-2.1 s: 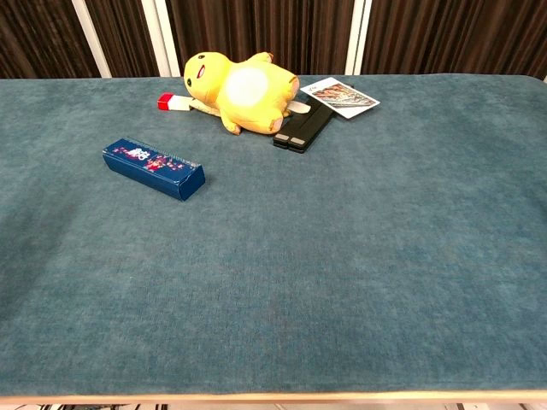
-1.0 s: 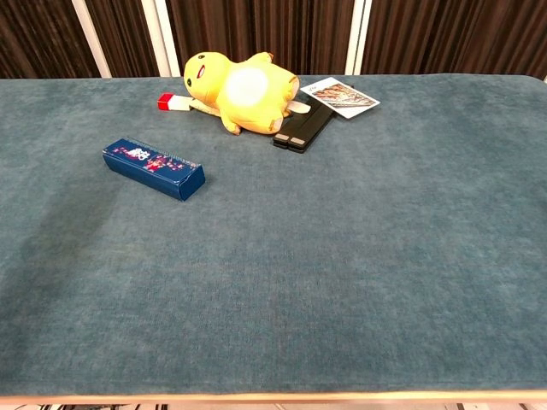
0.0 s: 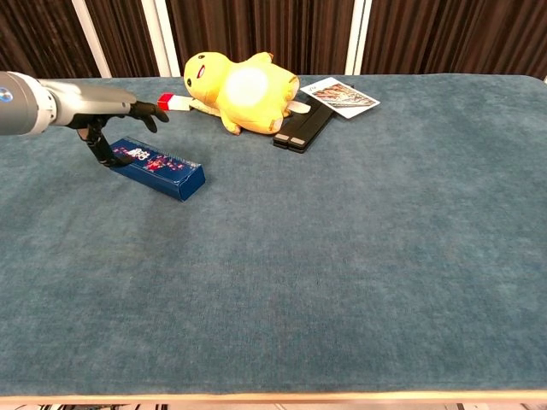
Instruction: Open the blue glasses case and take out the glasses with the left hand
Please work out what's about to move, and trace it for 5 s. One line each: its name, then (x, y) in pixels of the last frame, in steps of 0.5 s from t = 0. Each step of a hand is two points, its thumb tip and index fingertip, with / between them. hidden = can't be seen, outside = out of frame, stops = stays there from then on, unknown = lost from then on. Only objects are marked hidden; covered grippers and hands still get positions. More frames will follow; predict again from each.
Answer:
blue glasses case: (154, 168) (155, 169) (144, 181) (117, 194) (114, 195) stops
left robot hand: (132, 159)/(156, 131) (136, 175)/(157, 148) (121, 185)/(144, 161) (81, 203)/(109, 176) (87, 187)/(107, 153) (75, 208)/(83, 176) (70, 204)/(74, 173) (71, 207)/(73, 180) (72, 208)/(71, 182) (70, 199)/(72, 179) (71, 184)/(79, 171)

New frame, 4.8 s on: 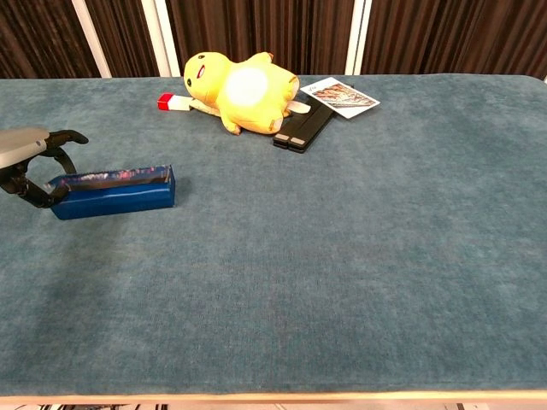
blue glasses case: (112, 191) (113, 190) (114, 187) (115, 184) (115, 184) (112, 190) (117, 207) (115, 215) (115, 216) (106, 224) (95, 253)
wire-frame glasses: hidden hidden hidden hidden hidden hidden (131, 208) (138, 211) (139, 212) (130, 213) (102, 231)
left robot hand: (67, 188)/(74, 175) (76, 179)/(86, 165) (72, 162)/(80, 139) (60, 153)/(69, 130) (28, 213)/(65, 167) (35, 243)/(67, 202) (77, 254)/(109, 222) (112, 211)/(154, 174) (129, 188)/(169, 167) (109, 185)/(148, 169) (45, 213)/(83, 202)

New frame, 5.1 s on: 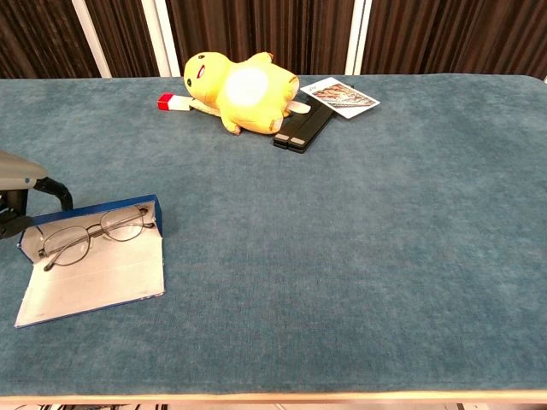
blue glasses case: (92, 260) (92, 260) (92, 260) (92, 260) (92, 260) (87, 264) (73, 247) (73, 202) (62, 202) (65, 194) (64, 194)
wire-frame glasses: (96, 236) (96, 236) (96, 236) (96, 236) (96, 236) (91, 237) (83, 221) (83, 177) (76, 181) (78, 172) (76, 176)
left robot hand: (31, 220)/(67, 210) (57, 204)/(86, 175) (78, 216)/(93, 194) (74, 225)/(85, 206) (83, 220)/(92, 207) (85, 217)/(94, 208) (81, 202)/(91, 195) (79, 158)/(89, 150) (67, 162)/(78, 155) (69, 153)/(79, 144) (68, 154)/(77, 144)

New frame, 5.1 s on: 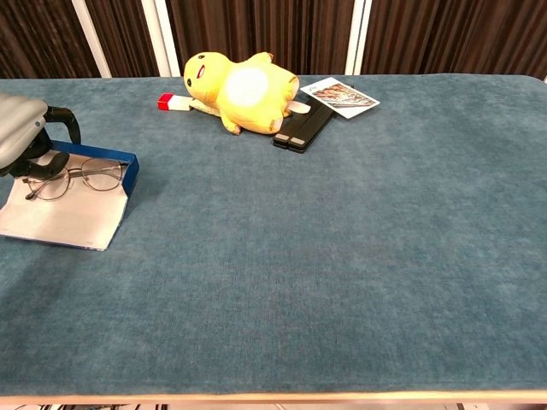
blue glasses case: (63, 194) (67, 191) (70, 189) (75, 191) (82, 196) stops
wire-frame glasses: (75, 178) (76, 177) (71, 197) (68, 220) (68, 232) (67, 235) (67, 235) (67, 235) (67, 235) (69, 234) (74, 227)
left robot hand: (67, 155)/(77, 144) (67, 152)/(76, 142) (67, 149)/(76, 138) (70, 154)/(77, 133) (75, 164)/(81, 127) (80, 185)/(88, 162) (59, 235)/(68, 214) (59, 233)/(66, 219) (65, 231)/(70, 223) (69, 232)/(72, 227) (74, 221)/(78, 220)

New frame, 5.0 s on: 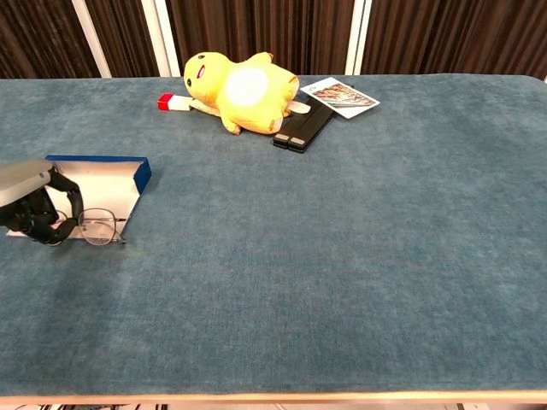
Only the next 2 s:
wire-frame glasses: (74, 227) (141, 214) (219, 211) stops
left robot hand: (74, 221)/(78, 220) (144, 208)/(148, 205) (217, 207)/(221, 197) (176, 197)/(185, 166) outside

